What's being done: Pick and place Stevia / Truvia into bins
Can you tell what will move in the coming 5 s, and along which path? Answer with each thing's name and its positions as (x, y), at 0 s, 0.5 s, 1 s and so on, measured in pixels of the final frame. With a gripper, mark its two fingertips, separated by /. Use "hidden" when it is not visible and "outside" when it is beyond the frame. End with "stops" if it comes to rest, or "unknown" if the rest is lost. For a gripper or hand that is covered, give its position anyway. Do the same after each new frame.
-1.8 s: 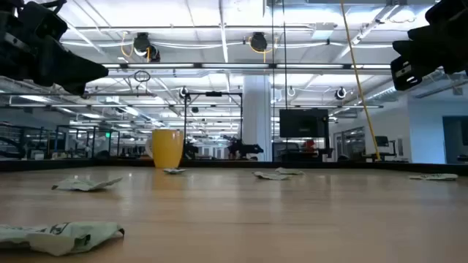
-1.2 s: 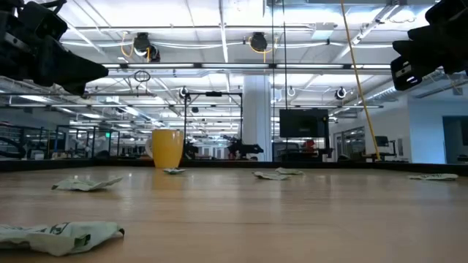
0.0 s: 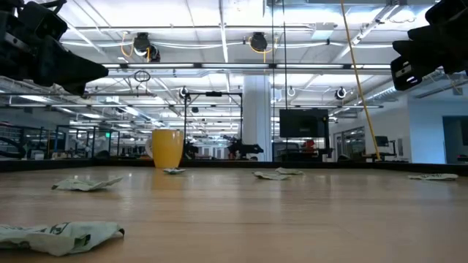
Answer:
robot's left gripper: (107, 72)/(103, 70) (107, 72)/(103, 70) (107, 72)/(103, 70) (107, 72)/(103, 70) (107, 72)/(103, 70) (110, 30)/(107, 26) (113, 25)/(112, 21) (114, 31)/(113, 24) (113, 24)/(109, 13) (112, 21)/(109, 10) (110, 17)/(107, 5)
robot's right gripper: (412, 57)/(399, 65) (412, 56)/(399, 65) (412, 57)/(399, 65) (412, 56)/(399, 65) (412, 57)/(399, 65) (412, 57)/(399, 65) (412, 57)/(399, 65) (412, 57)/(399, 65) (412, 39)/(398, 48) (391, 47)/(382, 54) (367, 65)/(362, 69)

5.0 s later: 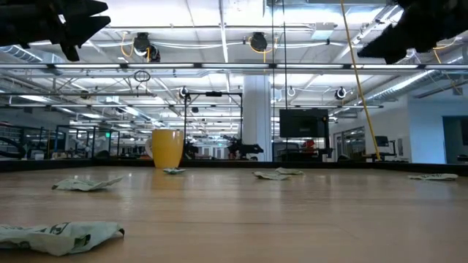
pale green sweetener packet: (434, 177) (434, 177) (432, 177) (422, 177) (368, 144) (304, 102) (254, 72) (249, 62) (244, 53) (242, 47) (242, 53)
robot's left gripper: (110, 17)/(107, 5) (111, 18)/(107, 6) (111, 18)/(107, 6) (111, 18)/(107, 5) (117, 23)/(114, 11) (166, 40)/(165, 33) (223, 56)/(221, 53) (232, 54)/(227, 49) (233, 56)/(229, 51) (233, 44)/(233, 44) (233, 45)/(233, 45)
robot's right gripper: (367, 65)/(362, 69) (412, 151)/(408, 150) (428, 187)/(423, 183) (420, 190)/(420, 190) (308, 92)/(308, 92) (249, 87)/(249, 87) (246, 73)/(246, 73) (244, 68)/(244, 69) (238, 55)/(238, 56) (235, 47)/(235, 48) (236, 45)/(234, 51)

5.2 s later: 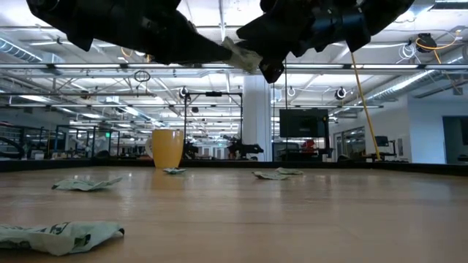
pale green sweetener packet: (242, 56) (146, 28) (13, 40) hidden hidden hidden hidden hidden hidden hidden hidden
robot's left gripper: (229, 56)/(229, 56) (130, 22)/(129, 22) outside outside outside outside (91, 67)/(80, 53) (175, 111)/(174, 110) (173, 162)/(174, 163) (175, 165)/(176, 167) (182, 163)/(183, 164)
robot's right gripper: (237, 42)/(233, 55) (258, 80)/(253, 94) (257, 79)/(251, 92) (257, 79)/(251, 92) (257, 80)/(251, 91) (257, 80)/(251, 91) (257, 80)/(251, 92) (260, 85)/(254, 96) (266, 95)/(260, 106) stops

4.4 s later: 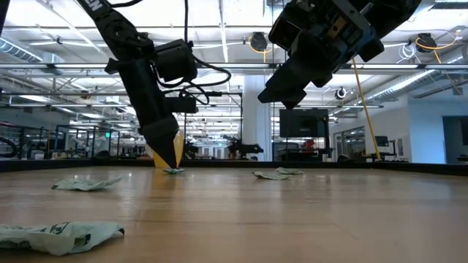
white and green sweetener packet: (174, 171) (174, 171) (174, 171) (174, 171) (174, 171) (174, 171) (174, 171) (174, 164) (175, 153) hidden hidden
robot's left gripper: (175, 165)/(176, 167) (181, 163)/(181, 165) (179, 165)/(179, 166) (177, 164)/(178, 167) (178, 163)/(179, 165) (176, 164)/(177, 166) (172, 171)/(173, 173) (173, 171)/(173, 171) (137, 107)/(137, 107) outside outside

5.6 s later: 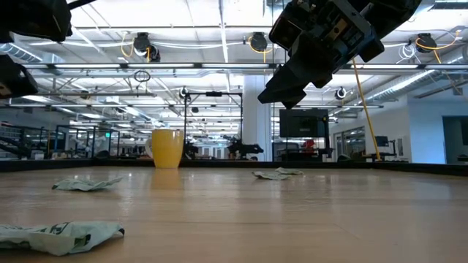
robot's left gripper: outside outside (72, 18)/(68, 13) (116, 13)/(115, 9) (142, 20)/(141, 16) (148, 42)/(147, 39) (188, 61)/(188, 59) (205, 85)/(205, 83) (211, 78)/(212, 76) (212, 79)/(212, 76) (214, 84)/(214, 82)
robot's right gripper: (267, 96)/(260, 106) (267, 96)/(260, 106) (267, 96)/(260, 106) (267, 95)/(260, 106) (266, 95)/(259, 105) (259, 83)/(252, 93) (256, 79)/(249, 89) (245, 56)/(239, 68) (289, 5)/(282, 21) (346, 89)/(339, 96) (328, 134)/(327, 133)

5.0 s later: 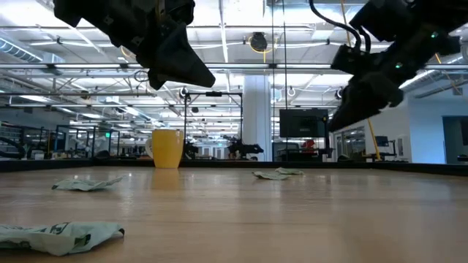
pale green sweetener packet: (290, 172) (290, 172) (291, 168) (287, 170) (288, 160) (271, 111) (259, 73) (255, 78) (255, 84) (253, 85) (248, 76)
robot's left gripper: (214, 84)/(214, 82) (216, 88)/(217, 86) (216, 88)/(217, 86) (216, 88)/(217, 86) (215, 89)/(216, 87) (221, 76)/(221, 75) (232, 49)/(227, 52) (253, 67)/(249, 77) (252, 69)/(248, 79) (250, 74)/(245, 84) (243, 69)/(239, 82)
robot's right gripper: (328, 134)/(327, 133) (300, 153)/(301, 152) (293, 176)/(296, 174) (292, 177)/(294, 175) (293, 175)/(293, 175) (269, 121)/(269, 121) (255, 86)/(255, 86) (253, 87)/(253, 87) (257, 94)/(257, 94) (257, 95)/(257, 95) (254, 92)/(254, 92)

